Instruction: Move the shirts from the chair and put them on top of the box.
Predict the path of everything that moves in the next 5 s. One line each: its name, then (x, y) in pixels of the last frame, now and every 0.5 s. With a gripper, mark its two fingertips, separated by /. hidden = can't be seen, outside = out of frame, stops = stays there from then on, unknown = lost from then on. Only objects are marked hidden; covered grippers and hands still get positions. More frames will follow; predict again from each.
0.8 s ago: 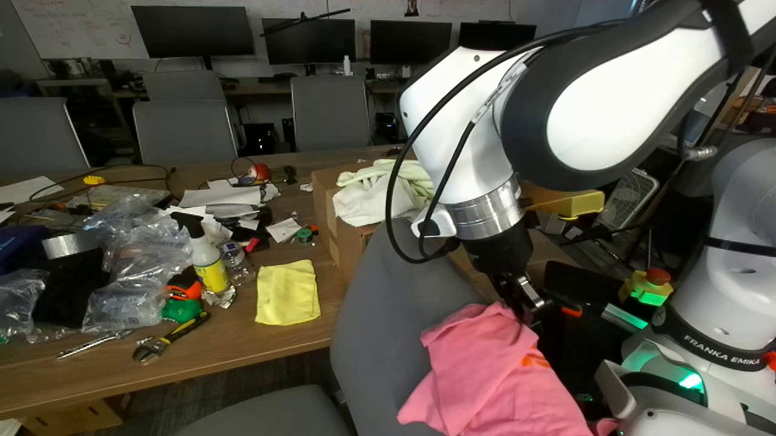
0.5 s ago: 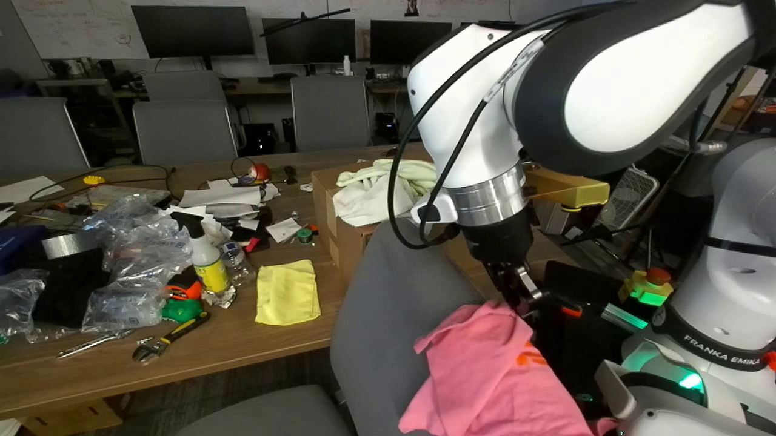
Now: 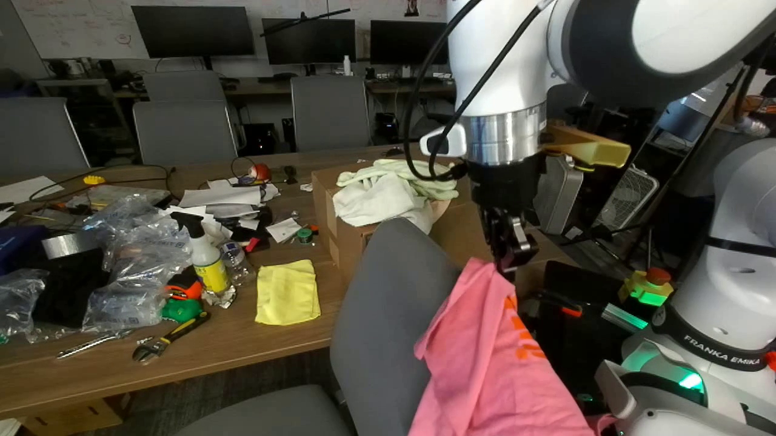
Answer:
pink shirt: (495, 372) (466, 274) (480, 185) (504, 122) (491, 88) (472, 115) (454, 141) (436, 166) stops
gripper: (505, 281)/(506, 282) (499, 190)/(499, 191) (518, 103)/(517, 104) (535, 35)/(534, 35) outside outside outside outside (509, 24)/(491, 21) (527, 83)/(518, 86) (542, 132)/(538, 139)

